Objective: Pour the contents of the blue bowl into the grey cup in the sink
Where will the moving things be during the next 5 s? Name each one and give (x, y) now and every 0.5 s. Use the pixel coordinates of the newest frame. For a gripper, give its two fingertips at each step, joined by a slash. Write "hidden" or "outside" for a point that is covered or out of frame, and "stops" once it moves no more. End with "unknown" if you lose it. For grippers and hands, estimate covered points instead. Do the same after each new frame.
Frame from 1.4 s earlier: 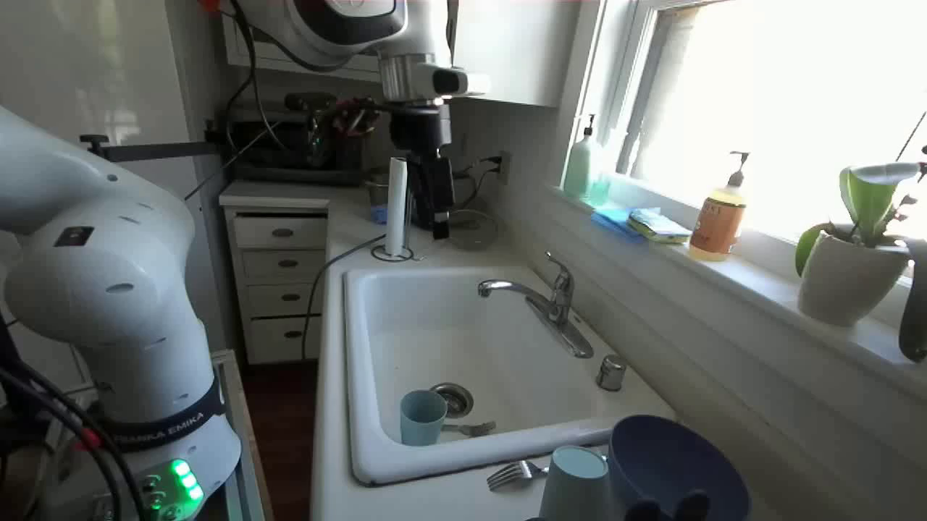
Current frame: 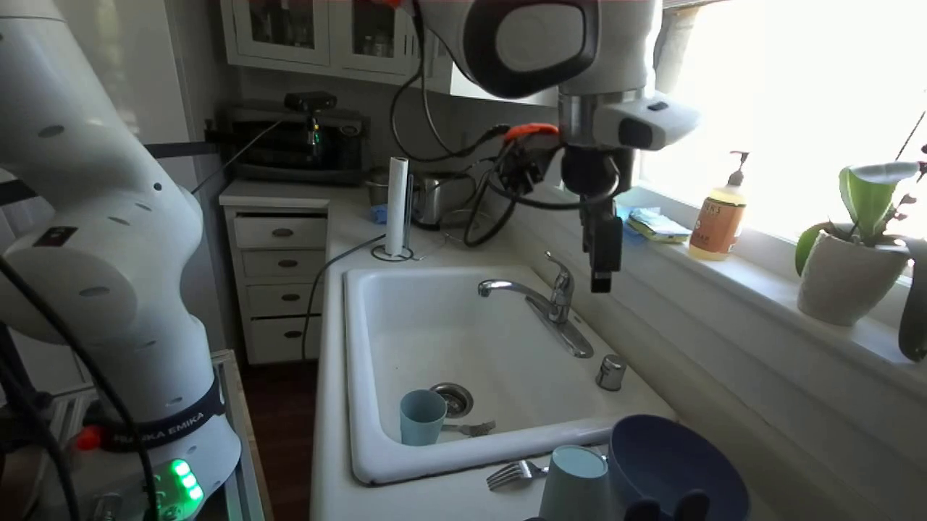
dark blue bowl: (676, 476) (676, 476) (676, 476) (676, 476) (676, 476) (676, 476) (677, 476) (678, 476) (680, 480) (694, 483) (700, 474)
gripper: (599, 290)/(591, 253) (654, 331)/(648, 289) (656, 336)/(651, 294) (660, 378)/(653, 331) (678, 419)/(665, 370) (679, 443)/(667, 400) (678, 435)/(673, 418) (679, 445)/(673, 426) (670, 452)/(665, 434) (672, 441)/(671, 438) (679, 427)/(678, 425)

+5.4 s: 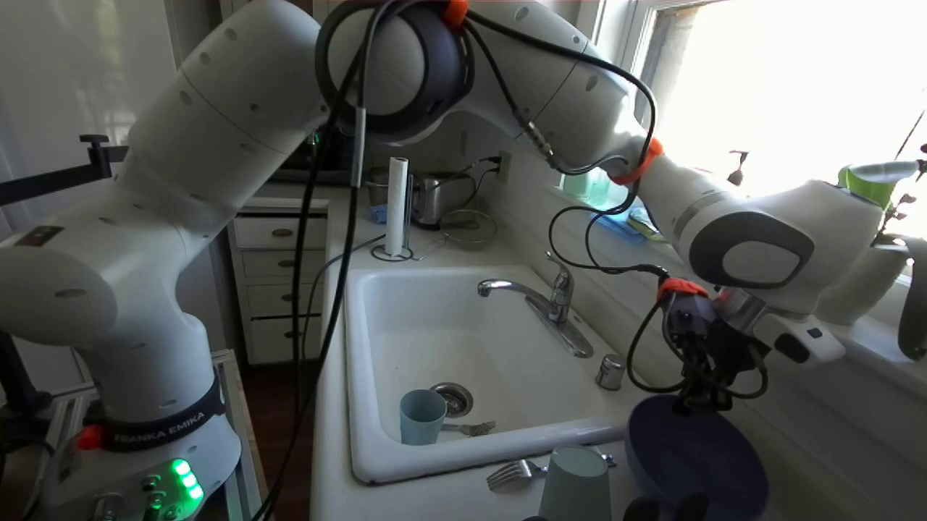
dark blue bowl: (695, 462) (676, 407) (630, 375) (582, 345) (546, 341) (512, 344) (483, 345) (461, 343) (438, 341) (425, 340) (425, 340)
gripper: (678, 414)/(678, 412) (668, 368)/(668, 366) (622, 330)/(622, 329) (581, 308)/(582, 307) (574, 310)/(575, 309) (528, 317)/(528, 315) (488, 317)/(488, 316) (481, 319)/(481, 318) (456, 316)/(457, 315) (435, 313)/(436, 312) (439, 313)/(440, 311)

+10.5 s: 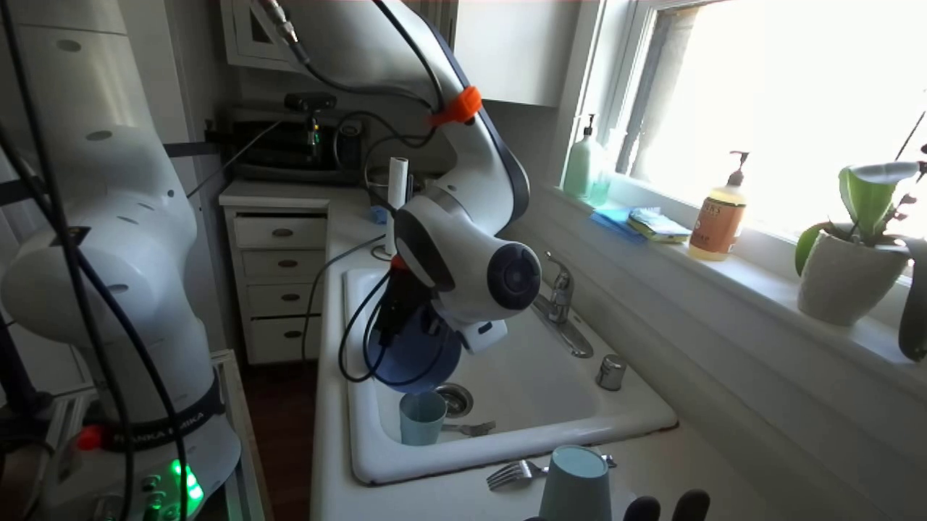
dark blue bowl: (414, 346) (415, 346) (416, 346) (417, 346) (418, 347) (419, 347) (423, 346) (423, 355) (432, 363) (459, 370) (485, 377)
gripper: (423, 305)/(423, 303) (423, 306)/(423, 304) (426, 304)/(426, 302) (427, 305)/(428, 303) (427, 304)/(428, 302) (428, 304)/(429, 302) (430, 305)/(431, 303) (429, 315)/(429, 313) (437, 326)/(437, 325) (473, 329)/(473, 327) (478, 330)/(478, 328)

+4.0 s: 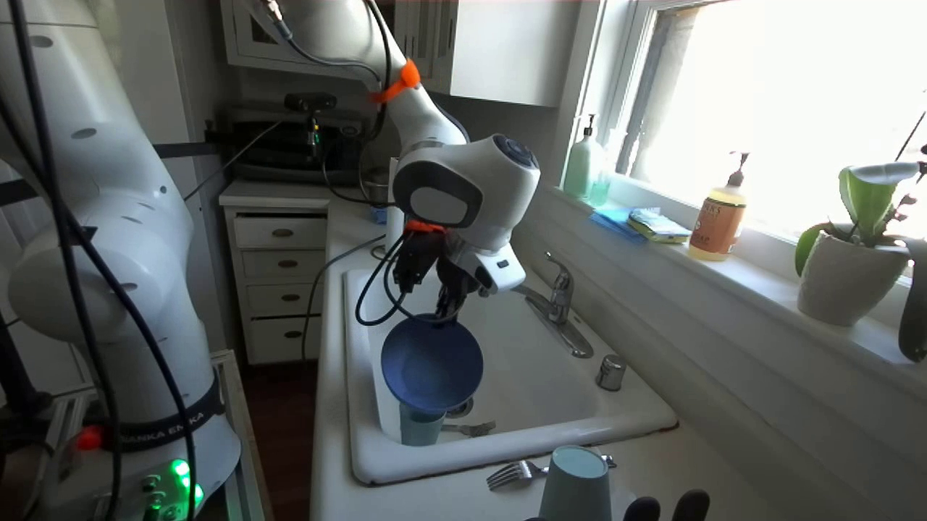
dark blue bowl: (432, 363) (459, 370) (485, 377) (521, 391) (578, 401) (598, 407) (626, 412) (656, 419) (675, 455) (687, 469) (688, 473)
gripper: (437, 326)/(437, 325) (473, 329)/(473, 327) (478, 330)/(478, 328) (519, 347)/(519, 345) (569, 354)/(568, 352) (580, 362)/(579, 361) (584, 365)/(583, 363) (624, 374)/(623, 372) (635, 405)/(634, 403) (646, 418)/(645, 415) (655, 430)/(640, 410)

